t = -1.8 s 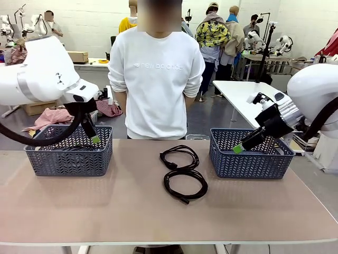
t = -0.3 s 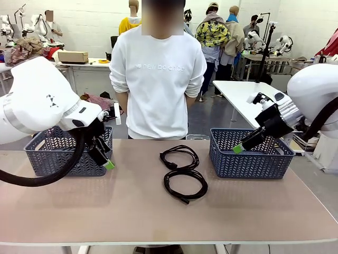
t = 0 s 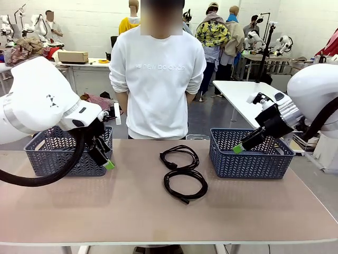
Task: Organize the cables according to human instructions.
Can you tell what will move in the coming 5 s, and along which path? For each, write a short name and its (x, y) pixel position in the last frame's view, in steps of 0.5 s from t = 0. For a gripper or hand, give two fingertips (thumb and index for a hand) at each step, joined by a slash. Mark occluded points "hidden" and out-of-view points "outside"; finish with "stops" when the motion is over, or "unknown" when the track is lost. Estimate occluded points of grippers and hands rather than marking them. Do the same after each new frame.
hand on the right: outside (190, 136)/(194, 139) (229, 120)/(234, 132) (229, 124)/(235, 135) stops
robot's right gripper: (242, 144)/(234, 151) (242, 144)/(234, 151) (242, 144)/(234, 151) (242, 144)/(234, 151) (239, 145)/(230, 153) (226, 158)/(211, 169) (209, 173)/(193, 183) (204, 174)/(187, 183) (204, 173)/(187, 183) (197, 176)/(180, 186) (184, 184)/(168, 194)

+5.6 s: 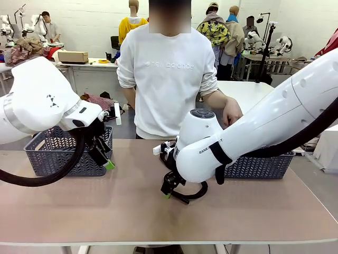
coiled black cable: (185, 185) (185, 185) (185, 185) (185, 184) (186, 176) (191, 161) (196, 146) (219, 129) (233, 119) (233, 119) (239, 123)
robot's right gripper: (182, 185)/(166, 197) (181, 185)/(165, 196) (176, 188)/(167, 195) (170, 192)/(169, 193) (171, 191)/(168, 193) (173, 180)/(171, 181) (191, 155)/(190, 157) (224, 136)/(224, 138) (236, 132)/(236, 134) (234, 131)/(234, 133) (238, 132)/(238, 134)

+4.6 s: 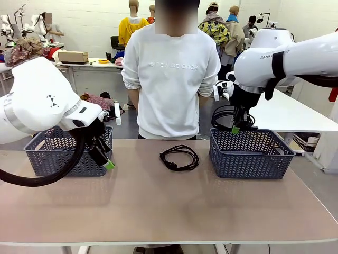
coiled black cable: (233, 119) (240, 124) (243, 130) (244, 136) (243, 146) (243, 160) stops
robot's right gripper: (234, 131)/(234, 133) (240, 134)/(241, 136) (249, 147)/(249, 149) (247, 149)/(248, 151) (244, 148)/(246, 153) (243, 139)/(246, 150) (242, 139)/(246, 151) (241, 137)/(245, 149) (241, 136)/(245, 148) (242, 133)/(240, 143) (239, 146)/(234, 156)

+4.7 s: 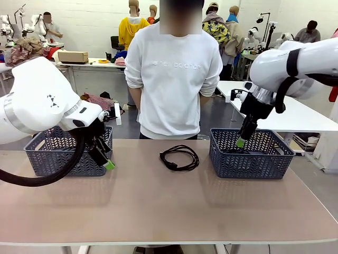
hand on the right: outside outside outside outside (198, 135)/(200, 139) (236, 121)/(242, 132) (238, 123)/(244, 134) (240, 124)/(246, 135) (243, 125)/(247, 135) (245, 125)/(250, 135) (246, 125)/(251, 136)
robot's right gripper: (241, 137)/(238, 146) (237, 151)/(231, 163) (230, 155)/(225, 169) (232, 155)/(227, 168) (232, 155)/(227, 168) (232, 155)/(227, 168) (232, 155)/(227, 168) (232, 155)/(227, 168) (221, 150)/(212, 162) (201, 145)/(188, 153) (194, 144)/(179, 151)

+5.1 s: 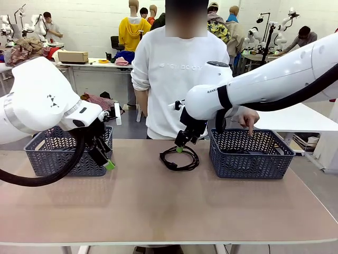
robot's right gripper: (193, 144)/(179, 151) (194, 144)/(179, 151) (190, 150)/(175, 156) (183, 153)/(167, 159) (178, 156)/(161, 162) (177, 158)/(161, 163) (176, 159)/(159, 164) (175, 159)/(160, 164) (170, 161)/(163, 163) (167, 162)/(166, 163) (166, 160)/(164, 161)

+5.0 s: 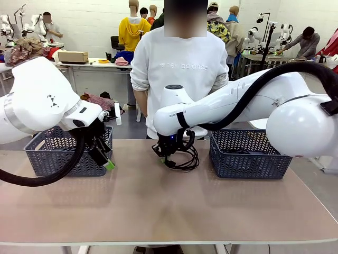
coiled black cable: (180, 156) (177, 141) (193, 125) (212, 116) (230, 120) (241, 126) (248, 131) (248, 139) (245, 155) stops
robot's right gripper: (166, 160)/(164, 161) (166, 148)/(165, 149) (188, 133)/(187, 134) (212, 125)/(212, 126) (231, 131)/(231, 132) (241, 138)/(242, 139) (249, 143)/(249, 144) (248, 145)/(249, 148) (245, 140)/(247, 148) (245, 137)/(247, 147) (245, 137)/(247, 147)

